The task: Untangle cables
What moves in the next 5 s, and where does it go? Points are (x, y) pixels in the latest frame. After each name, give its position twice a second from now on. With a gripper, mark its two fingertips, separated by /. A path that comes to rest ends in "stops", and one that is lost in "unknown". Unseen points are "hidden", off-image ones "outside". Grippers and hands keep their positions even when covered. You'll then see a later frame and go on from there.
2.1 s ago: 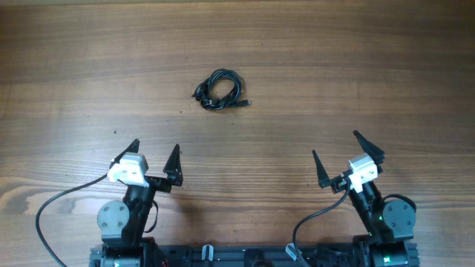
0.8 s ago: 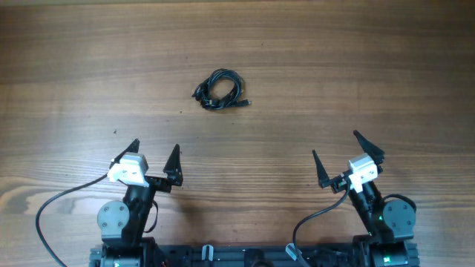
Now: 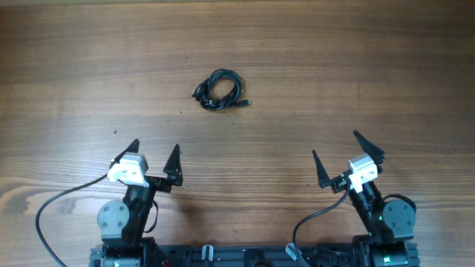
robot's left gripper: (139, 140)/(176, 145) (139, 140)/(176, 145) (139, 140)/(176, 145) (139, 140)/(176, 145) (137, 138)/(175, 143) (126, 124)/(168, 128) (115, 94)/(159, 93) (132, 62)/(170, 55) (190, 81)/(210, 85) (195, 85)/(208, 92) (203, 89)/(203, 89)
robot's right gripper: (315, 151)/(353, 132) (315, 151)/(353, 132) (315, 151)/(353, 132) (315, 150)/(353, 133) (311, 153)/(347, 134) (314, 147)/(352, 128) (315, 125)/(353, 107) (302, 91)/(334, 81) (298, 90)/(327, 88) (299, 93)/(329, 91) (299, 93)/(329, 92)

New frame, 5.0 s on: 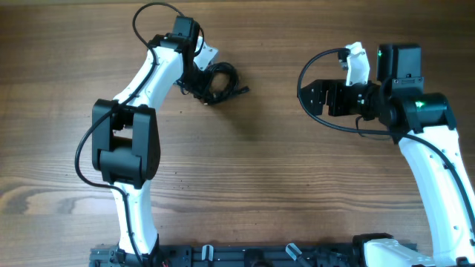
tangled black cable bundle: (218, 84) (222, 78) (231, 50) (244, 49) (251, 53) (229, 70) (231, 82) (237, 83) (225, 62) (239, 56) (230, 66)
robot's left gripper: (203, 89)/(203, 89) (211, 78)/(212, 78) (215, 61)/(215, 61) (230, 62)/(230, 62) (235, 64)/(235, 63) (202, 76)/(202, 76) (215, 89)/(216, 89) (225, 83)/(225, 83) (219, 71)/(219, 70) (226, 61)/(226, 61) (206, 62)/(206, 62)
robot's right gripper: (299, 93)/(329, 92) (280, 77)/(299, 77) (269, 68)/(276, 69) (250, 63)/(259, 63) (253, 63)/(255, 63) (272, 78)/(275, 78) (267, 75)/(269, 75) (254, 67)/(286, 68) (253, 78)/(273, 81) (239, 82)/(253, 86) (269, 93)/(269, 93)

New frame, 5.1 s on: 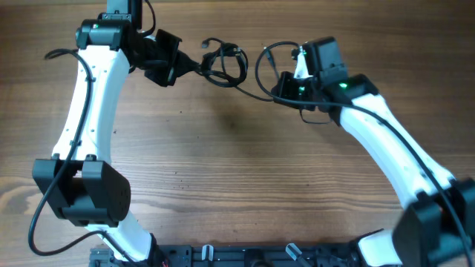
tangled black cable bundle: (229, 67) (226, 58) (229, 52) (232, 50) (230, 53) (226, 66) (219, 76) (218, 82) (238, 74) (238, 77) (233, 72)
robot's left gripper: (194, 66)/(194, 66) (196, 54)/(196, 54) (205, 51)/(205, 51) (210, 52)/(210, 52) (214, 55)/(214, 54) (193, 66)/(193, 66) (176, 69)/(177, 69) (192, 68)/(192, 68) (210, 63)/(210, 63) (213, 77)/(214, 76) (215, 77)/(215, 76)
robot's right gripper: (276, 92)/(276, 92) (275, 89)/(275, 89) (246, 67)/(260, 66) (228, 59)/(241, 57) (232, 59)/(233, 59) (269, 54)/(270, 54) (345, 48)/(345, 48) (277, 66)/(293, 66) (247, 83)/(262, 75) (246, 81)/(257, 67) (239, 68)/(250, 54)

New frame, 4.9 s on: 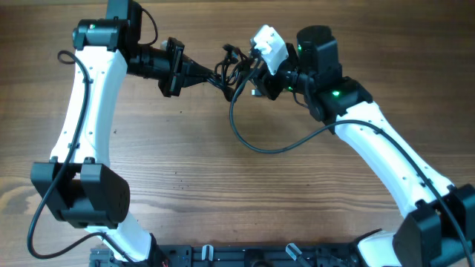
tangled black cable bundle: (234, 73) (233, 74) (239, 92) (242, 104) (242, 104) (240, 102) (237, 99) (224, 86) (220, 92) stops
robot's left gripper: (215, 76)/(215, 76) (213, 78)/(214, 77) (169, 89)/(188, 78) (188, 93)/(209, 86) (211, 103)/(227, 96) (221, 106)/(236, 96) (227, 103)/(228, 102) (203, 84)/(205, 84) (201, 91)/(202, 91) stops
robot's right gripper: (241, 69)/(252, 54) (241, 50)/(242, 49) (260, 88)/(261, 88) (257, 99)/(258, 99) (256, 99)/(257, 99) (248, 99)/(249, 99) (257, 96)/(258, 96) (250, 72)/(262, 69) (241, 70)/(260, 60) (242, 73)/(260, 63) (241, 76)/(260, 68)

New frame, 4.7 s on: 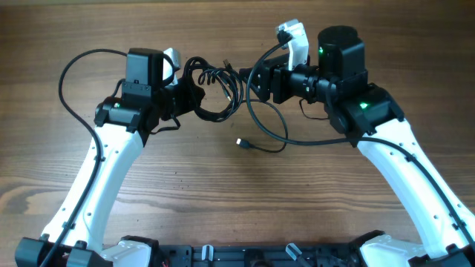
tangled black cable bundle: (220, 94) (220, 94) (220, 94) (220, 95) (225, 96) (232, 98) (232, 97) (230, 96) (229, 92) (229, 83) (221, 78)
robot's left gripper: (201, 93)/(202, 92) (201, 93)/(202, 92) (201, 93)/(202, 92) (201, 93)/(202, 93) (201, 95)/(202, 94) (210, 97)/(211, 97) (216, 96)/(217, 95) (212, 93)/(213, 93) (212, 94)/(213, 93) (202, 97)/(203, 96) (177, 100)/(178, 99)
robot's right gripper: (241, 74)/(260, 65) (241, 76)/(260, 68) (241, 76)/(260, 68) (241, 77)/(260, 68) (241, 77)/(260, 69) (241, 75)/(259, 67) (241, 72)/(257, 65) (217, 78)/(235, 81) (212, 69)/(223, 72) (221, 64)/(221, 64) (315, 46)/(316, 46)

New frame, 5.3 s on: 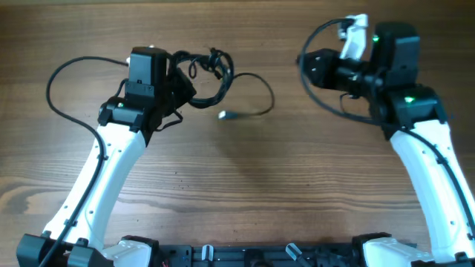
tangled black cable bundle: (211, 79) (217, 77) (223, 86) (231, 97) (233, 102) (232, 103) (231, 108) (231, 115) (215, 89) (208, 75) (209, 59)
robot's left gripper: (187, 85)/(188, 85) (202, 89)/(203, 88) (202, 112)/(202, 111) (218, 106)/(219, 105) (220, 106)/(221, 105) (220, 102)/(221, 102) (213, 102)/(214, 101) (215, 103)/(215, 102) (167, 91)/(168, 86) (198, 73)/(199, 72) (198, 56)/(198, 56)
robot's right gripper: (297, 60)/(302, 61) (247, 83)/(258, 82) (259, 82)/(273, 84) (247, 89)/(260, 84) (240, 97)/(254, 89) (239, 103)/(248, 97) (253, 103)/(254, 103) (242, 144)/(242, 144) (226, 142)/(227, 142) (233, 93)/(247, 93) (243, 67)/(258, 69)

